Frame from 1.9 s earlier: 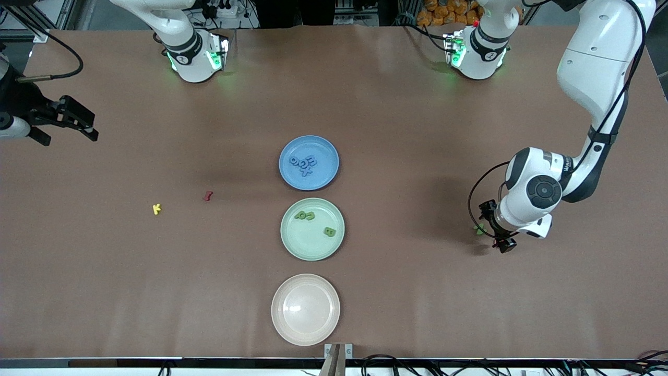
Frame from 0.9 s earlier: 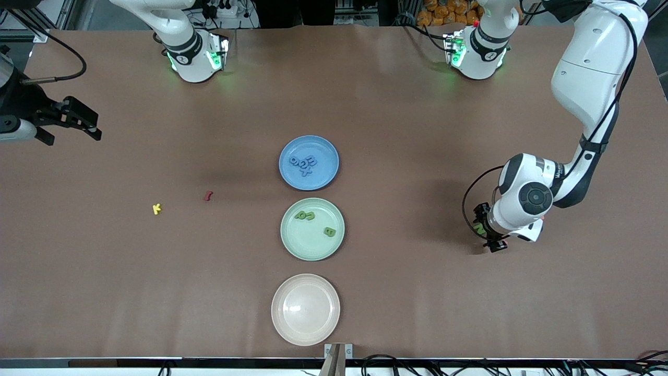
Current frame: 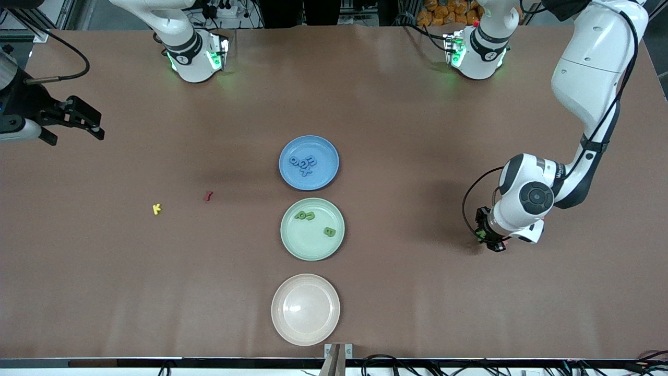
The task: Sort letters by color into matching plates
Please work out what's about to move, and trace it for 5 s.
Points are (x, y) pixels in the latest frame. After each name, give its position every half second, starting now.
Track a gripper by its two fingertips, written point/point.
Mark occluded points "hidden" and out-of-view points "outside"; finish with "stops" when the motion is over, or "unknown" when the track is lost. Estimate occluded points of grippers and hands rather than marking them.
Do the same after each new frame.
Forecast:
small green letter: (481, 234) (452, 233) hidden (333, 211) (327, 212) (319, 212) (313, 210) stops
robot's left gripper: (483, 241)/(479, 232) (451, 241)/(448, 231) (377, 220)/(378, 210) (337, 210)/(340, 201) (323, 211)/(326, 203) (315, 215)/(323, 198) (316, 210)/(334, 193) (335, 201)/(360, 189) (392, 199)/(421, 190) (410, 190)/(439, 182) (450, 178)/(480, 172)

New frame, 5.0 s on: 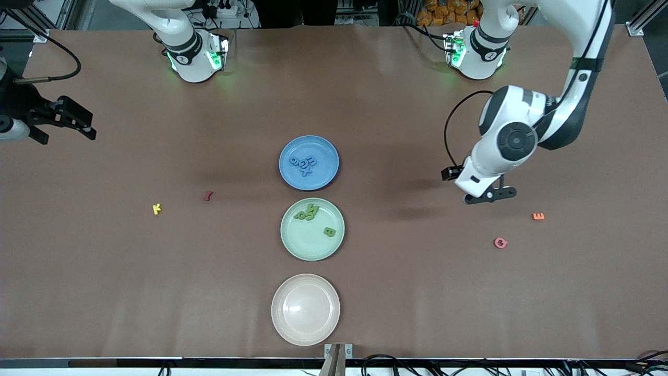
robot's left gripper: (450, 178)/(480, 172) (469, 173)/(500, 169) (475, 167)/(505, 163) (476, 167)/(506, 163) (505, 169)/(540, 167) (530, 163)/(571, 161) stops
robot's right gripper: (50, 141)/(93, 136) (35, 140)/(79, 136) (37, 139)/(82, 136) (39, 133)/(82, 130) stops

